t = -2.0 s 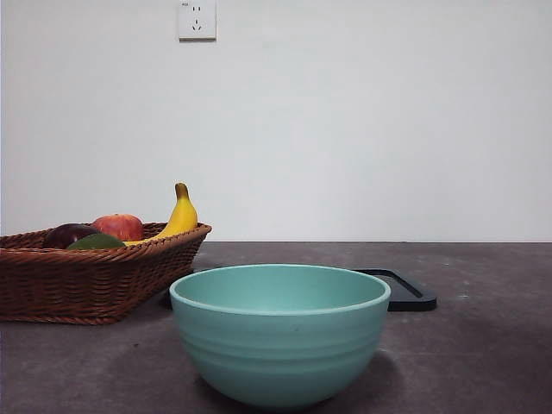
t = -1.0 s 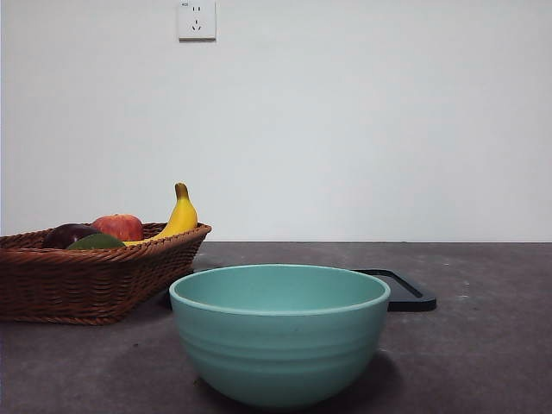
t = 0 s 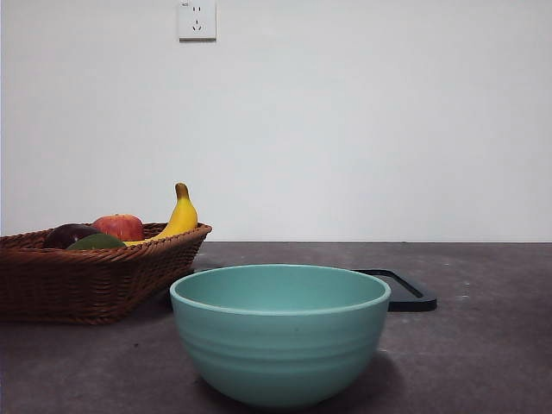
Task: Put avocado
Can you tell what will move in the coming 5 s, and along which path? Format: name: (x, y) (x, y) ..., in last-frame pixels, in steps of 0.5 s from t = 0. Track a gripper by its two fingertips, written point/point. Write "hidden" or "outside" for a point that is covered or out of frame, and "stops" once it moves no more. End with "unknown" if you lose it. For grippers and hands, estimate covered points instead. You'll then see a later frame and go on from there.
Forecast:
green avocado: (97, 255) (97, 255) (97, 255) (97, 255) (97, 255) (97, 255) (91, 257) (81, 254) (105, 149) (196, 115) (270, 240)
left gripper: outside outside (0, 76)/(62, 46) (30, 165)/(104, 141) (61, 237)/(127, 221) (63, 265)/(126, 256) (57, 276)/(117, 272) (55, 270)/(103, 267) (87, 157)/(141, 159) (179, 137)/(240, 123) (254, 256)/(313, 261)

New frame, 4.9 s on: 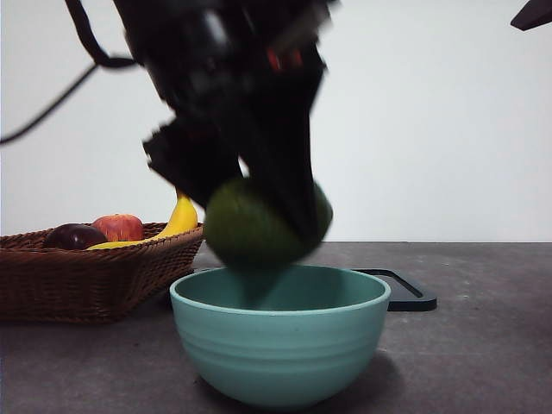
green avocado: (267, 223) (281, 303) (293, 317) (296, 320) (296, 320) (296, 320) (296, 320) (286, 318) (280, 254) (287, 220) (296, 250)
teal bowl: (280, 334) (280, 334) (280, 334) (280, 334) (280, 334) (280, 334) (280, 334) (277, 332) (276, 262) (284, 224) (294, 255)
left gripper: (254, 240)/(312, 243) (257, 316)/(315, 328) (277, 274)/(351, 269) (193, 131)/(254, 103) (76, 103)/(127, 30) (54, 77)/(100, 7) (53, 65)/(97, 0) stops
right gripper: (486, 0)/(512, 26) (486, 0)/(512, 26) (486, 0)/(512, 26) (486, 0)/(513, 27) (466, 0)/(493, 72) (377, 144)/(418, 188) (328, 267)/(356, 273) (323, 303)/(336, 295) (320, 244)/(330, 239) (323, 213)/(331, 212) (327, 246)/(340, 248)

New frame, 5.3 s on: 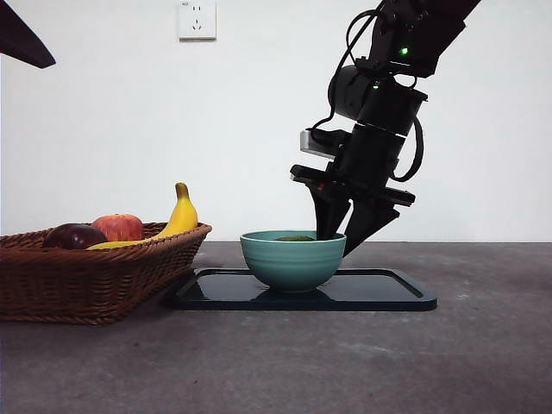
left gripper: (53, 65)/(97, 0) (53, 65)/(97, 0) (53, 65)/(97, 0) (56, 55)/(95, 0) (65, 33)/(83, 8) outside outside outside outside outside outside
right gripper: (323, 252)/(342, 257) (360, 82)/(388, 91) outside outside outside outside outside outside outside outside outside

